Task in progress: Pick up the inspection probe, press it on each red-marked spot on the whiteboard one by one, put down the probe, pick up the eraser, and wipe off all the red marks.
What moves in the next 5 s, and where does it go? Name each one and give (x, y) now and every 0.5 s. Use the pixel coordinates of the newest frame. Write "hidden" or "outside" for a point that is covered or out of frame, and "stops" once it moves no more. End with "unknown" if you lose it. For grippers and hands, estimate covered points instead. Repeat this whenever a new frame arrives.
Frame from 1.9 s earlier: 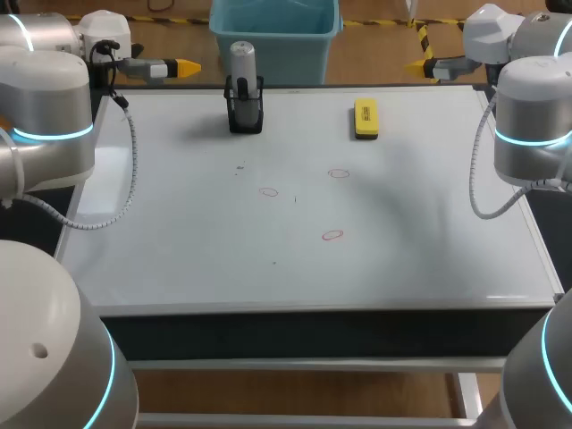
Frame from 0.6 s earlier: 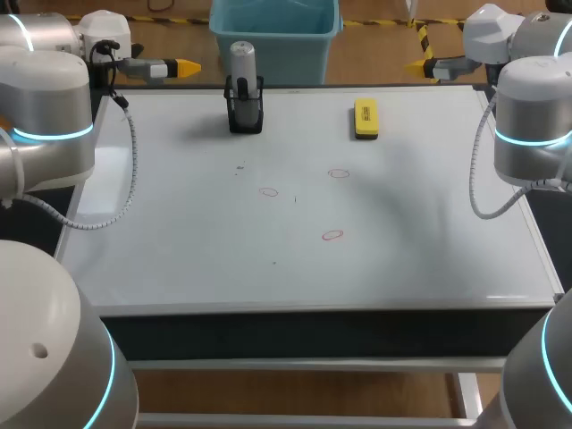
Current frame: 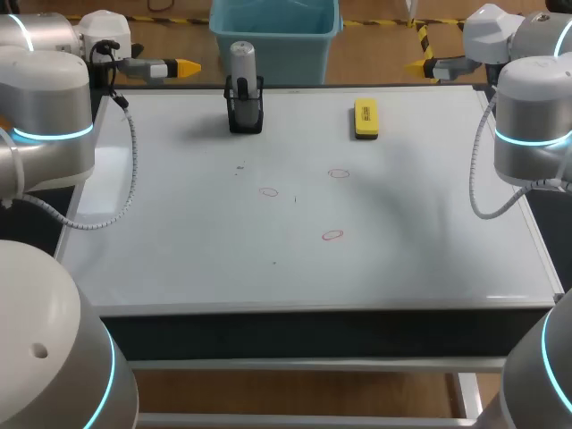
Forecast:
robot's left gripper: (168, 56) (168, 56) (168, 56) (184, 65) (200, 60) (220, 60) (233, 60) (250, 61) (258, 62) stops

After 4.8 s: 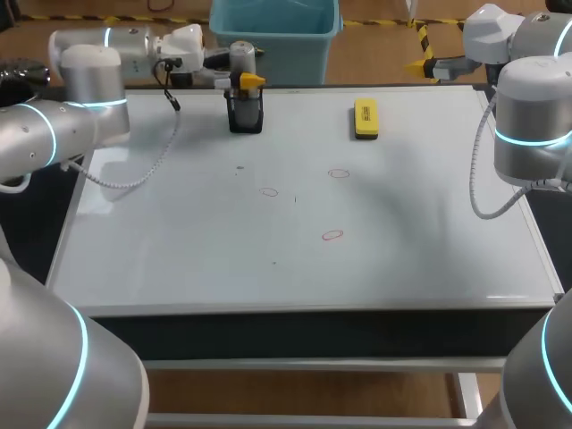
grey inspection probe: (244, 84) (242, 77) (241, 63) (235, 44) (215, 45) (190, 57) (165, 70) (157, 76) stops
robot's left gripper: (259, 64) (255, 62) (253, 45) (250, 20) (225, 14) (191, 32) (171, 47) (166, 51) stops
robot's right gripper: (433, 48) (433, 48) (433, 48) (433, 48) (433, 48) (433, 48) (433, 48) (433, 48) (423, 39) (405, 44) (398, 49)

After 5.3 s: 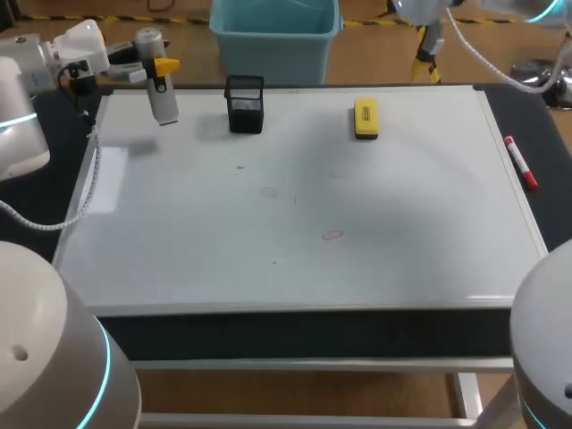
yellow whiteboard eraser: (366, 119) (366, 119) (366, 119) (366, 119) (366, 119) (366, 119) (366, 119) (367, 119) (370, 111) (389, 111) (412, 112)
robot's right gripper: (397, 47) (389, 57) (383, 78) (376, 95) (369, 112) (368, 114) (367, 118) (370, 121) (371, 115) (391, 108) (415, 113)

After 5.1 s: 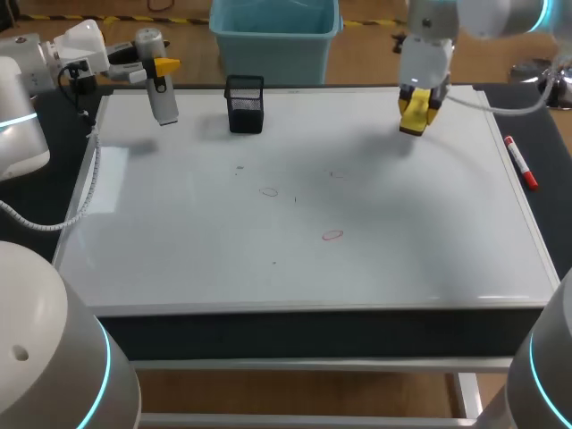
grey inspection probe: (157, 76) (157, 76) (157, 76) (157, 76) (157, 76) (190, 92) (215, 107) (235, 122) (256, 137) (256, 147) (258, 147)
yellow whiteboard eraser: (416, 112) (427, 120) (433, 124) stops
robot's left gripper: (166, 51) (166, 51) (166, 51) (166, 51) (166, 51) (196, 66) (238, 87) (263, 101) (269, 115) (270, 125) (272, 127)
robot's right gripper: (419, 116) (431, 125) stops

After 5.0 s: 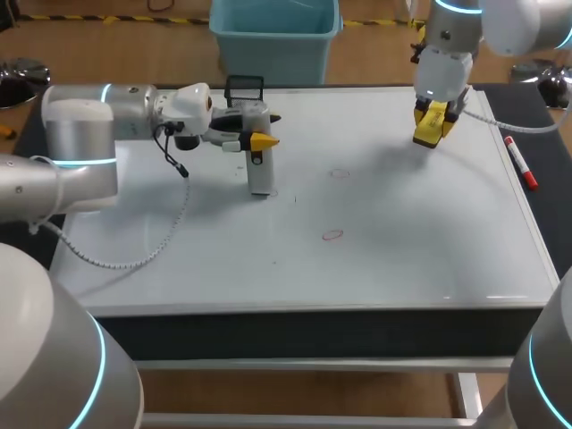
grey inspection probe: (258, 147) (258, 147) (256, 143) (243, 126) (221, 106) (188, 86) (176, 84) stops
yellow whiteboard eraser: (433, 124) (433, 124) (433, 124) (433, 124) (433, 124) (433, 124) (433, 124) (433, 124) (371, 122) (304, 152) (265, 163)
robot's left gripper: (272, 127) (272, 126) (271, 126) (268, 112) (233, 80) (197, 63) (185, 62) stops
robot's right gripper: (434, 127) (434, 127) (434, 127) (434, 127) (434, 127) (434, 127) (434, 127) (434, 127) (373, 125) (305, 155) (268, 166)

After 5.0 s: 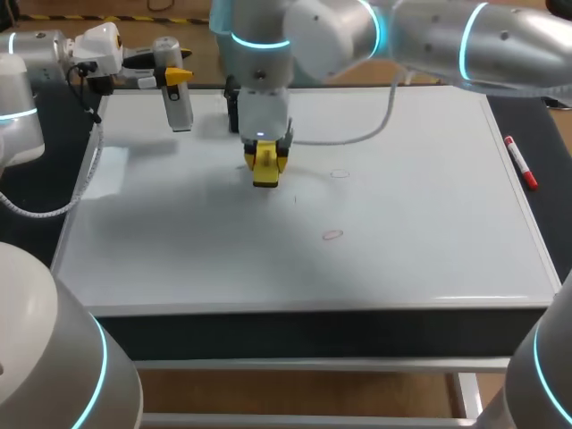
yellow whiteboard eraser: (265, 163) (261, 170) (257, 177) (265, 180) (280, 178) (305, 166) (330, 154) (362, 147) (403, 147) (432, 147) (434, 147)
robot's right gripper: (268, 166) (260, 174) (260, 180) (264, 182) (281, 186) (290, 174) (313, 157) (366, 148) (411, 152) (434, 151) (436, 150)

